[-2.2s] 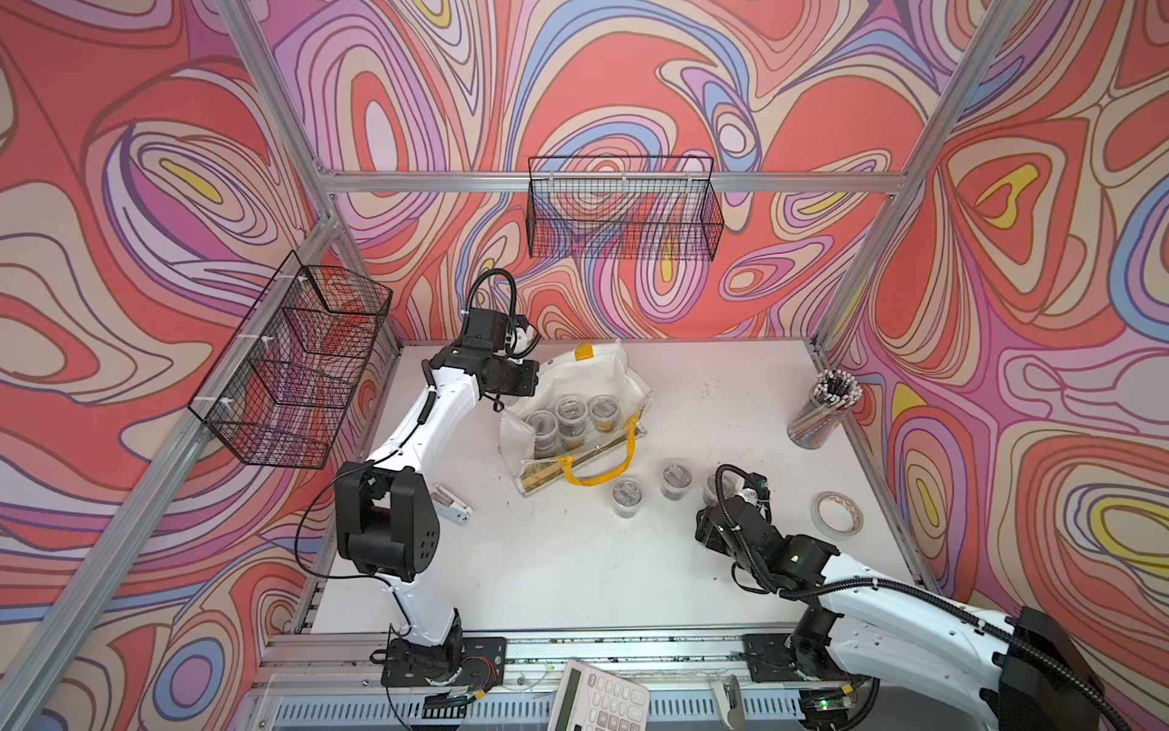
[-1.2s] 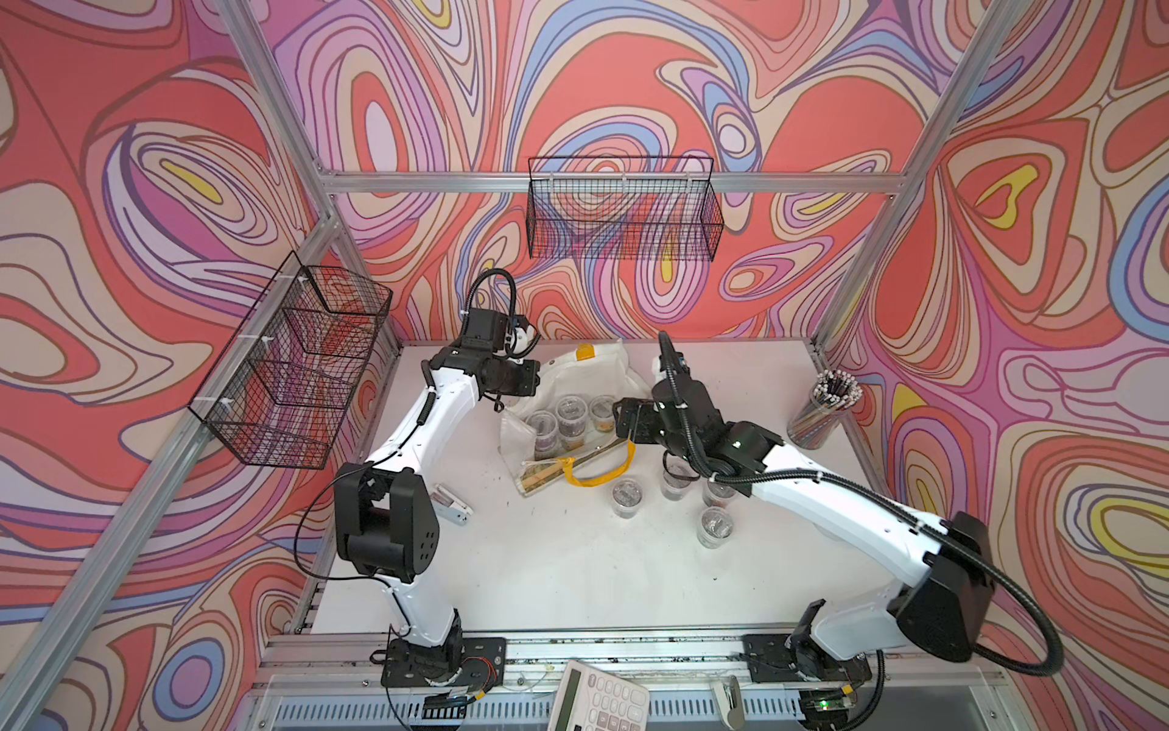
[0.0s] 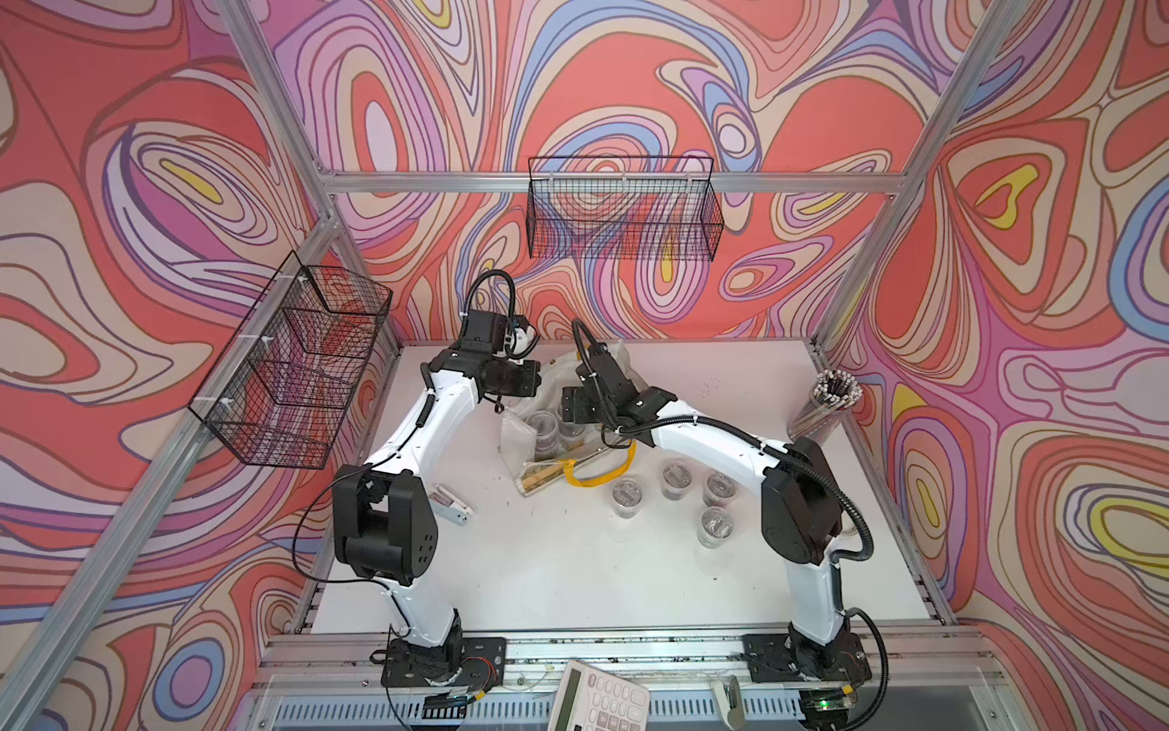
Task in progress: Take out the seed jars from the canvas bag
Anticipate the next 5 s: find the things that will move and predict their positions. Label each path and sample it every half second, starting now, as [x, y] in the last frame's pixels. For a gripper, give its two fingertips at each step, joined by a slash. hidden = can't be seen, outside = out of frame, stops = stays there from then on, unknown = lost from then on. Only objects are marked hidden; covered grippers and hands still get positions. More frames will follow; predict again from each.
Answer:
clear seed jar: [572, 417] [572, 417] [572, 417] [571, 417] [572, 408] [593, 390] [647, 414] [672, 470] hidden hidden hidden
right gripper: [563, 420]/[570, 391] [557, 423]/[570, 395] [553, 425]/[572, 400] [555, 426]/[574, 403] [558, 418]/[577, 397] [580, 402]/[599, 379] [633, 427]/[654, 404] [657, 482]/[680, 460] [656, 514]/[680, 495] [656, 527]/[682, 510] [655, 530]/[682, 510]

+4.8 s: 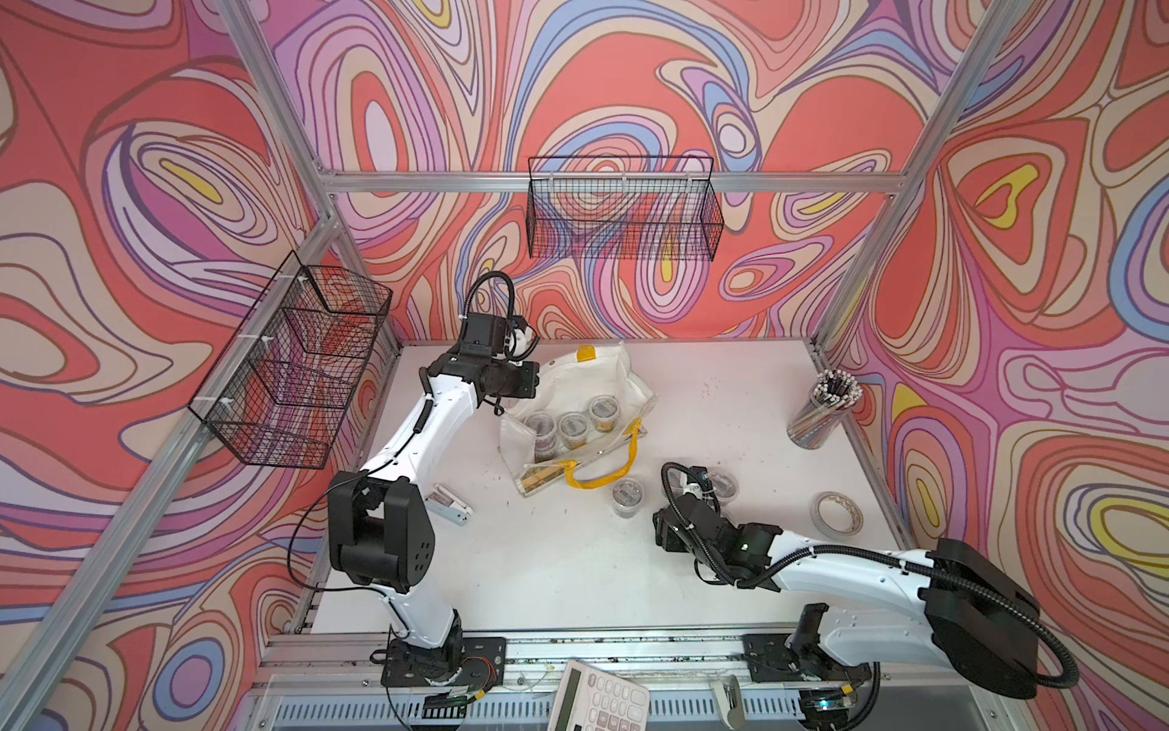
right gripper: [658, 532]/[683, 515] [650, 526]/[681, 503] [612, 475]/[633, 448] [558, 448]/[570, 418] [537, 447]/[547, 416] [531, 446]/[543, 415] [530, 445]/[545, 415] [534, 440]/[547, 414] [539, 439]/[550, 411] [542, 431]/[551, 402] [543, 444]/[547, 413]

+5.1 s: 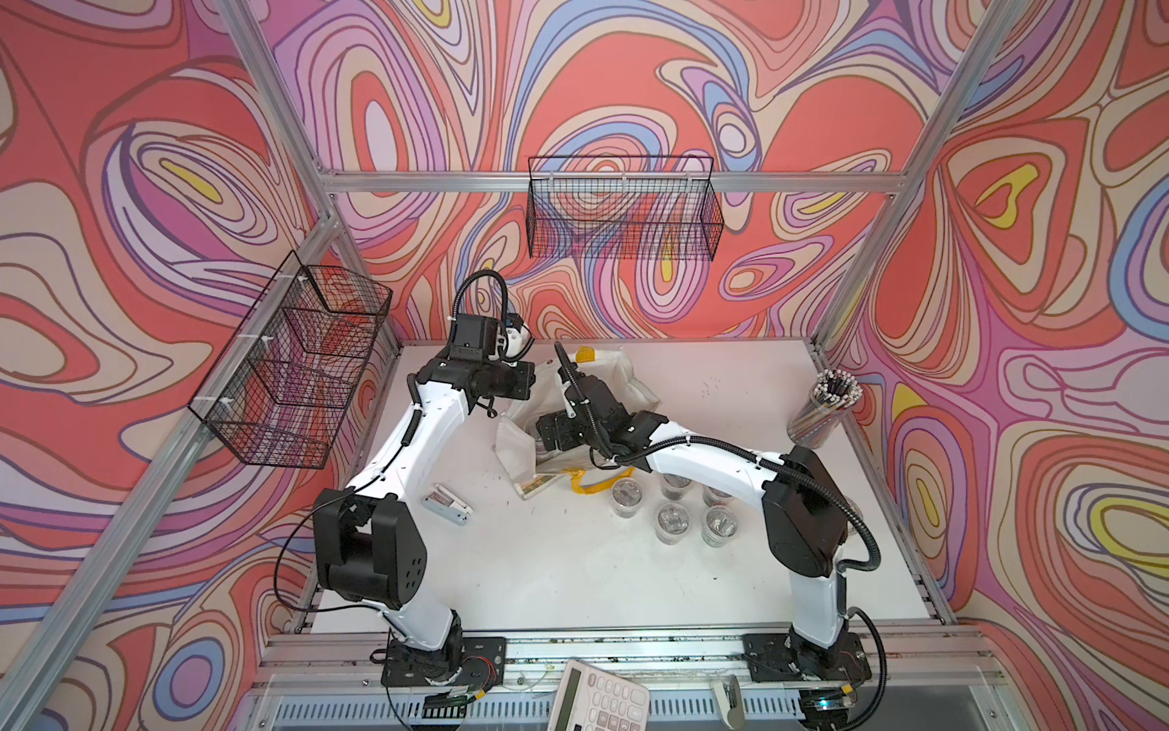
clear seed jar: [544, 435] hidden hidden [542, 434] [552, 423] [590, 422] hidden hidden hidden hidden [626, 537]
right gripper: [543, 448]/[546, 417] [532, 459]/[533, 428] [531, 455]/[537, 425] [535, 449]/[541, 421] [547, 438]/[550, 410] [583, 437]/[588, 409] [599, 487]/[612, 463] [616, 536]/[636, 516] [616, 548]/[640, 529] [613, 550]/[640, 531] [606, 538]/[635, 517]

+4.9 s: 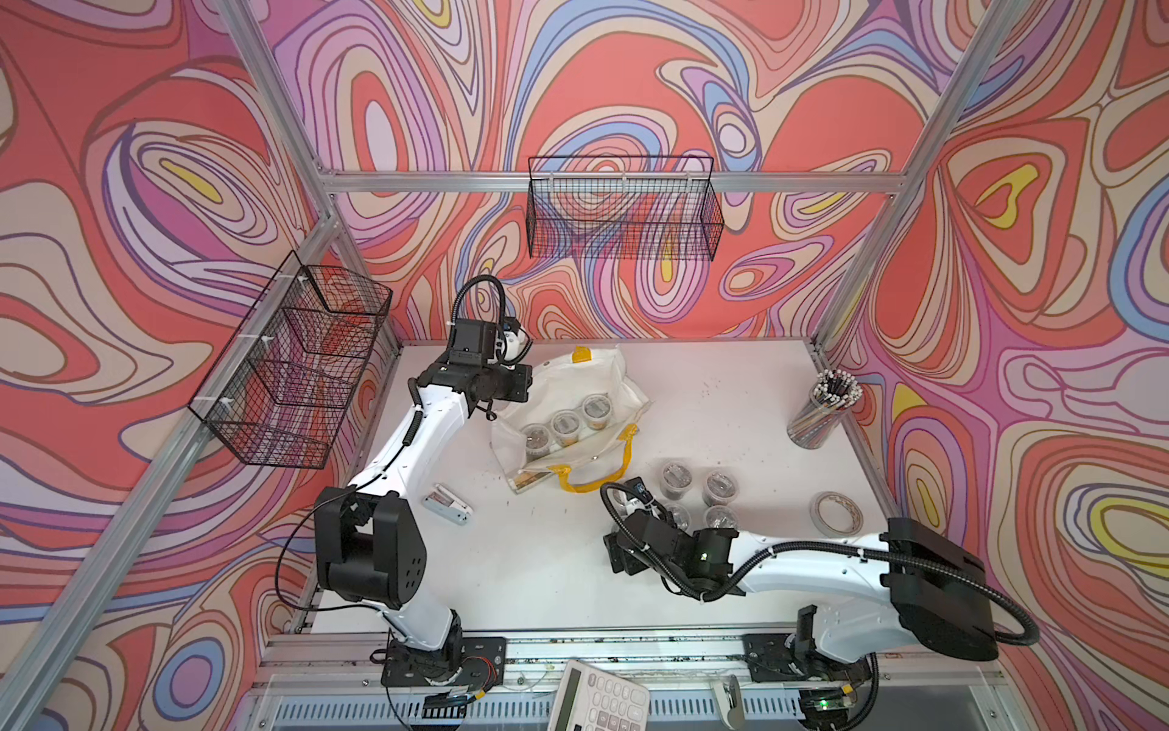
right gripper: [608, 548]/[641, 528] [595, 499]/[612, 471] [581, 437]/[583, 406] [568, 421]/[572, 391] [559, 418]/[565, 388] [552, 422]/[561, 393] [551, 432]/[559, 403] [544, 447]/[554, 418] [544, 442]/[559, 415] stops

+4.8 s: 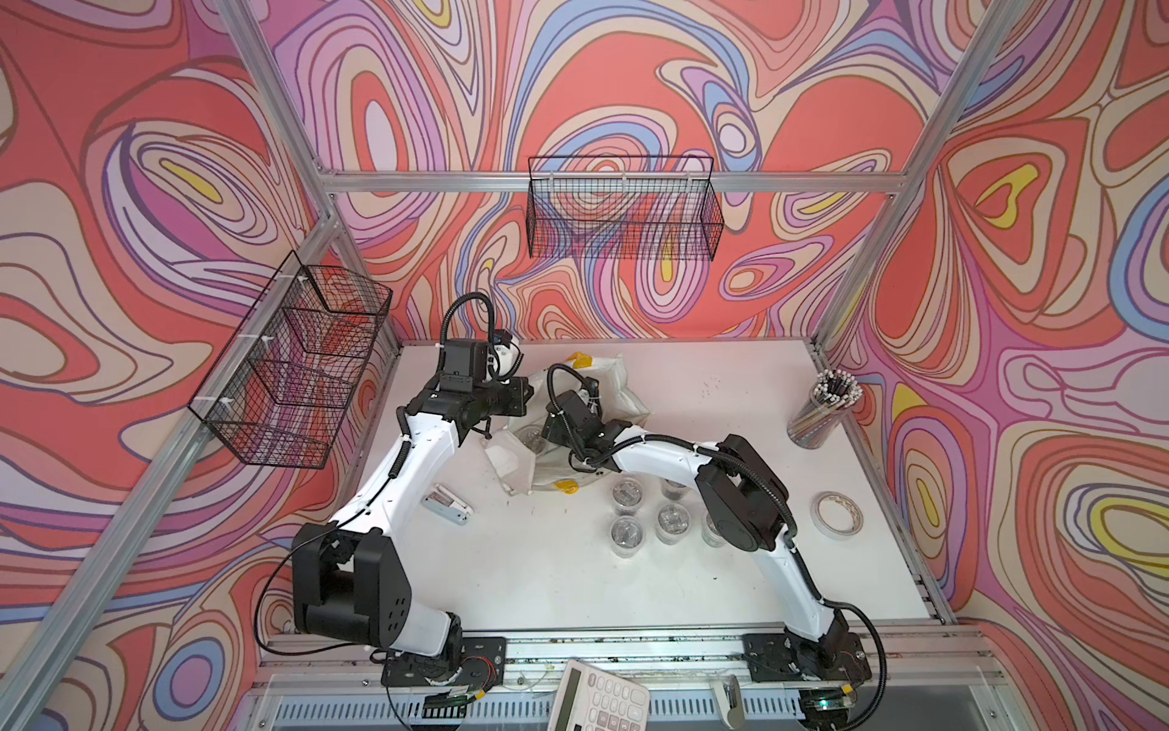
clear seed jar: hidden hidden hidden [625, 393] [697, 398] [711, 419] [712, 435] [712, 444] [712, 446] hidden hidden
right gripper: [544, 437]/[563, 417] [548, 431]/[565, 408] [561, 419]/[575, 394] [613, 406]/[626, 380] [685, 410]/[699, 385] [699, 429]/[714, 407] [700, 442]/[718, 422] [698, 443]/[720, 420] [692, 414]/[711, 387] [597, 416]/[606, 386] [571, 422]/[582, 392]

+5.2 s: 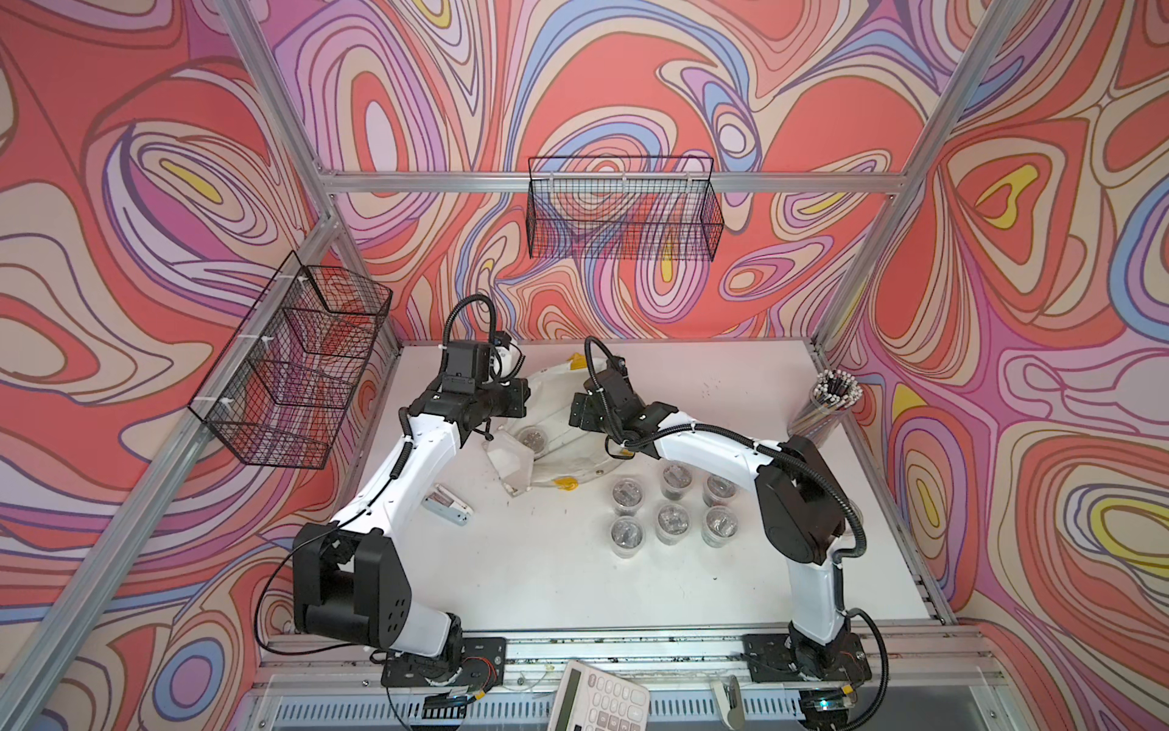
clear seed jar: hidden hidden hidden hidden hidden hidden hidden [608, 378] [659, 368] [696, 386] [683, 408]
right gripper: [570, 424]/[583, 395] [567, 424]/[584, 396] [569, 423]/[587, 397] [572, 421]/[591, 398] [575, 420]/[593, 398] [578, 419]/[595, 397] [578, 408]/[597, 385] [592, 392]/[617, 373] [643, 379]/[672, 367] [680, 396]/[709, 383] [669, 418]/[696, 404]

